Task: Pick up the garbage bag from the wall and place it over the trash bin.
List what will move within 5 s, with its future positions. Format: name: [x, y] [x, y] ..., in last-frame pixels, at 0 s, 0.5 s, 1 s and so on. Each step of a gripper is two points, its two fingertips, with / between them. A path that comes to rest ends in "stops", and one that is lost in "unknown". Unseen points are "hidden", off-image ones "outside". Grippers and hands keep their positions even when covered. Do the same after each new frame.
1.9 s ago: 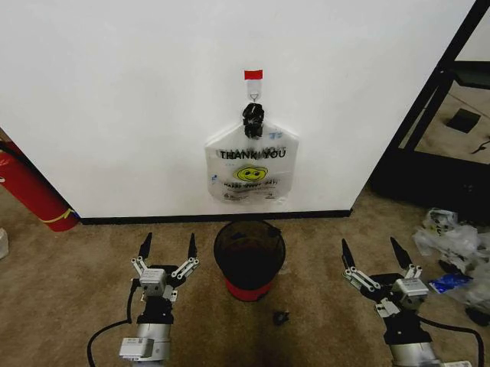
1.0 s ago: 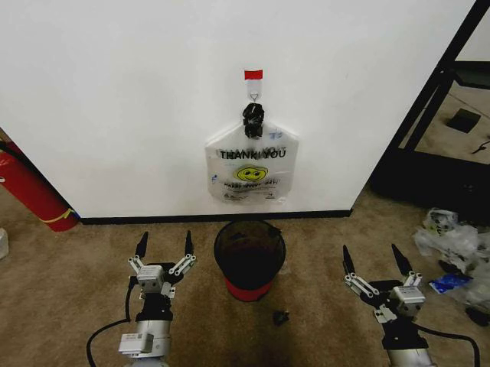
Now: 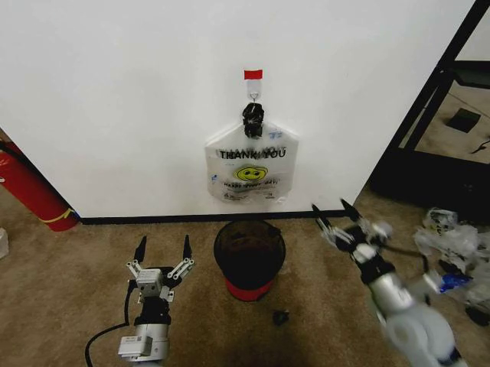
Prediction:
translucent garbage bag with blue handles: [252, 163] [252, 163] [252, 163] [252, 163] [252, 163] [253, 163] [253, 161] [253, 163] [268, 173] [276, 186] [279, 194]
robot's left gripper: [146, 238]/[185, 237] [135, 242]/[176, 238] [134, 242]/[175, 238] [133, 241]/[174, 237] [134, 240]/[174, 236] [134, 240]/[175, 236] [138, 240]/[178, 236] [141, 240]/[181, 236] [146, 238]/[186, 236] [150, 239]/[189, 237] [152, 239]/[191, 237]
robot's right gripper: [336, 196]/[314, 202] [290, 150]/[274, 150] [268, 134]/[252, 132] [261, 132]/[249, 130] [255, 129]/[252, 129] [258, 130]/[258, 130] [260, 153]/[260, 153] [265, 180]/[265, 180] [274, 206]/[274, 206] [276, 238]/[276, 238] [282, 263]/[282, 263]

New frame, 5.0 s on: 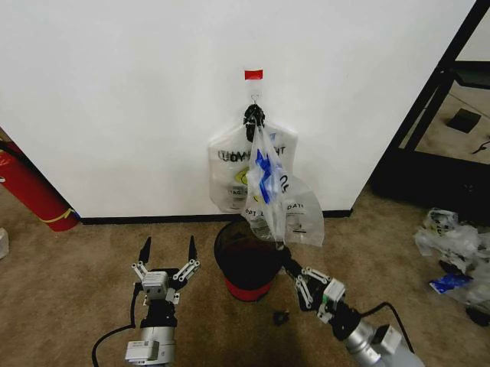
translucent garbage bag with blue handles: [279, 194] [278, 197] [278, 200] [276, 194] [273, 190] [274, 190] [275, 190] [276, 190] [271, 187] [263, 187] [252, 185]
robot's left gripper: [152, 239]/[191, 237] [155, 239]/[193, 238] [156, 240]/[194, 239] [186, 206]/[220, 207] [241, 177]/[269, 174] [233, 178]/[258, 174] [240, 181]/[250, 178] [253, 183]/[253, 183] [245, 173]/[245, 173] [247, 182]/[247, 182] [248, 183]/[248, 183]
robot's right gripper: [282, 263]/[282, 263] [283, 281]/[283, 281] [283, 295]/[283, 296] [284, 273]/[284, 273] [282, 266]/[282, 267] [285, 268]/[285, 268] [286, 268]/[286, 268] [291, 265]/[291, 265] [305, 255]/[305, 256] [328, 248]/[312, 257] [335, 197]/[305, 217]

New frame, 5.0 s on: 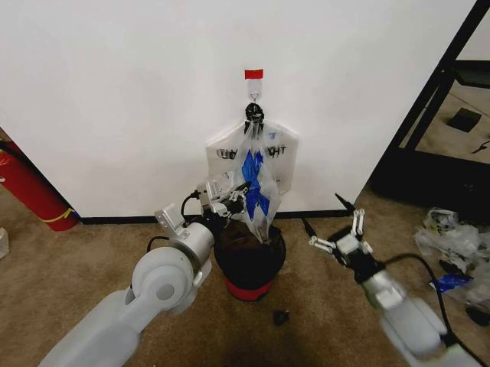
translucent garbage bag with blue handles: [252, 185] [255, 186] [256, 186] [255, 186] [267, 181] [273, 187] [278, 195] [273, 205] [254, 219] [263, 218] [264, 212]
robot's left gripper: [248, 183]/[248, 183] [250, 182]/[250, 182] [251, 183]/[251, 183] [251, 184]/[252, 184] [238, 182]/[238, 182] [230, 199]/[230, 199] [231, 212]/[231, 212] [203, 189]/[203, 189] [204, 185]/[205, 185] [222, 191]/[222, 191] [218, 192]/[219, 191]
robot's right gripper: [335, 197]/[305, 217] [285, 190]/[266, 214] [272, 188]/[264, 201] [266, 196]/[266, 197] [299, 178]/[299, 178] [317, 201]/[317, 201] [327, 215]/[327, 215] [327, 175]/[327, 175] [306, 185]/[305, 185] [315, 178]/[315, 178] [312, 187]/[312, 187]

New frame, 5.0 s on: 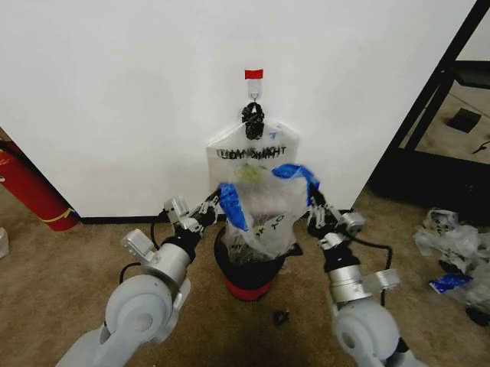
translucent garbage bag with blue handles: [264, 212] [253, 228] [255, 244] [255, 253] [254, 258] [255, 260] stops
robot's left gripper: [218, 192]/[219, 191] [208, 213]/[208, 213] [205, 232]/[205, 232] [204, 256]/[204, 256] [198, 273]/[198, 273] [198, 278]/[198, 278] [191, 289]/[191, 289] [201, 282]/[201, 282] [199, 276]/[199, 276] [190, 285]/[204, 284] [185, 247]/[216, 247]
robot's right gripper: [312, 187]/[312, 187] [299, 212]/[299, 212] [308, 235]/[308, 235] [312, 249]/[312, 249] [309, 258]/[309, 258] [307, 254]/[306, 254] [311, 265]/[311, 265] [312, 261]/[312, 261] [311, 252]/[311, 252] [324, 258]/[309, 258] [351, 261]/[318, 260]

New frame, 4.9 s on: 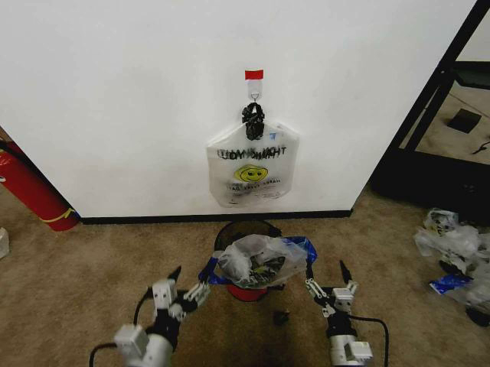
translucent garbage bag with blue handles: [257, 261] [256, 261] [257, 261] [257, 261] [256, 258] [255, 254] [252, 252] [243, 252] [240, 254] [241, 256] [238, 261]
black mesh trash bin with red base: [250, 259] [250, 259] [250, 259] [250, 259] [248, 256] [246, 253] [241, 252] [230, 255] [226, 257] [227, 260] [225, 262]
robot's left gripper: [181, 265]/[209, 264] [201, 209]/[228, 213] [215, 217]/[238, 225] [220, 223]/[237, 230] [226, 228]/[232, 230] [227, 227]/[228, 227] [204, 227]/[204, 227] [194, 241]/[194, 241] [192, 253]/[193, 253] [198, 257]/[199, 256] [183, 256]/[198, 249]
robot's right gripper: [341, 262]/[312, 261] [379, 248]/[341, 247] [385, 250]/[344, 249] [387, 254]/[346, 252] [387, 256]/[346, 253] [385, 259]/[345, 256] [386, 253]/[346, 248] [381, 251]/[342, 247] [375, 250]/[336, 246] [376, 251]/[336, 247] [371, 249]/[332, 245]

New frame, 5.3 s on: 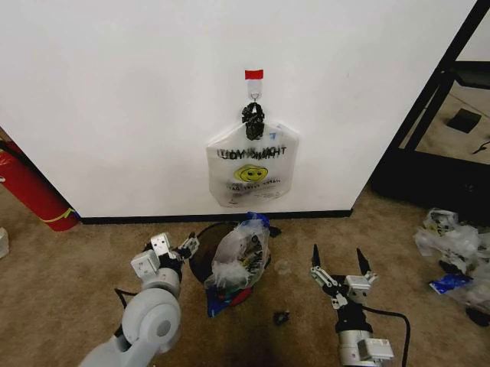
translucent garbage bag with blue handles: [238, 261] [238, 261] [238, 261] [238, 261] [238, 261] [238, 261] [237, 261] [249, 253] [264, 243] stops
black mesh trash bin with red base: [226, 262] [226, 262] [226, 262] [226, 262] [225, 262] [223, 262] [222, 261] [235, 255] [252, 247] [255, 246] [256, 247]
robot's left gripper: [170, 236]/[196, 227] [191, 218]/[222, 221] [189, 219]/[220, 222] [189, 219]/[220, 222] [188, 220]/[220, 222] [188, 220]/[220, 222] [188, 221]/[219, 223] [205, 207]/[236, 212] [242, 215]/[270, 219] [248, 218]/[270, 220] [256, 217]/[263, 218]
robot's right gripper: [351, 248]/[315, 246] [314, 237]/[284, 239] [283, 240]/[254, 245] [272, 246]/[245, 246] [270, 256]/[246, 255] [262, 255]/[254, 255] [258, 256]/[258, 255] [273, 238]/[273, 238] [287, 234]/[286, 234] stops

